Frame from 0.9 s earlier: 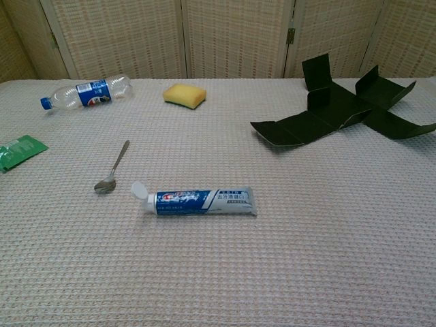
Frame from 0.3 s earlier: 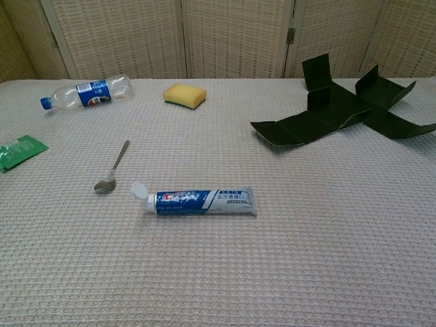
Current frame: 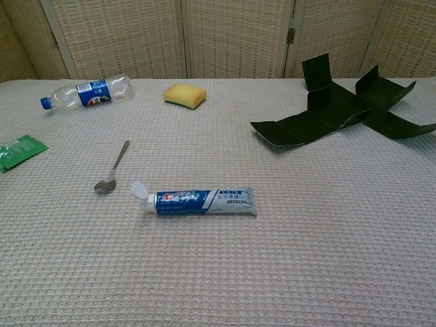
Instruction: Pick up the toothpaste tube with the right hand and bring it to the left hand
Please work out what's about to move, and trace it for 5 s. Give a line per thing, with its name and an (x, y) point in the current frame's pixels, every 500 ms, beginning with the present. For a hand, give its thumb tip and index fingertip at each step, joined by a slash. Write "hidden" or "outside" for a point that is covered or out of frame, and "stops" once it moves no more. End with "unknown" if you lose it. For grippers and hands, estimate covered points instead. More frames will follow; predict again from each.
blue and white toothpaste tube: (198, 202) (198, 202) (198, 202) (198, 202) (198, 202) (198, 202) (196, 192) (198, 168) (204, 153) (204, 159) (205, 151)
left robot hand: outside outside outside outside outside outside outside outside (77, 165)/(131, 139) (112, 181)/(164, 155) (97, 174)/(146, 149)
right robot hand: outside (415, 168)/(362, 91) (273, 187)/(222, 121) (230, 203)/(189, 156) (204, 214)/(173, 181) (201, 214)/(180, 190) (193, 203)/(178, 183) (195, 178)/(178, 160) (201, 164)/(183, 148) (201, 170)/(183, 153) (203, 161)/(185, 142)

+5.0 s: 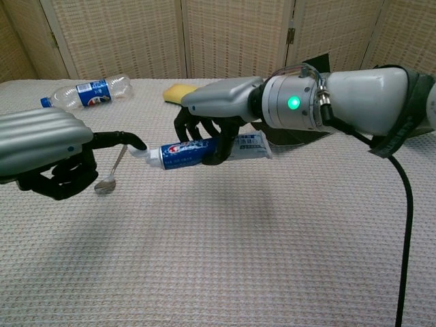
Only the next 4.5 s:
blue and white toothpaste tube: (205, 151) (207, 144) (200, 142) (165, 149) (134, 147) (123, 142) (114, 138) (126, 146) (187, 157) (212, 181)
left robot hand: (97, 174)/(146, 149) (90, 158)/(132, 119) (73, 108)/(102, 52) (48, 19)/(111, 21) (78, 15)/(139, 25) (90, 17)/(144, 20) (97, 16)/(142, 10) (90, 22)/(134, 15) (73, 51)/(108, 32) (61, 82)/(88, 55)
right robot hand: (203, 161)/(185, 142) (203, 153)/(189, 131) (195, 149)/(185, 124) (159, 156)/(153, 126) (127, 155)/(125, 123) (113, 148)/(113, 117) (102, 144)/(106, 112) (115, 151)/(120, 114) (179, 163)/(169, 133) (207, 189)/(190, 165)

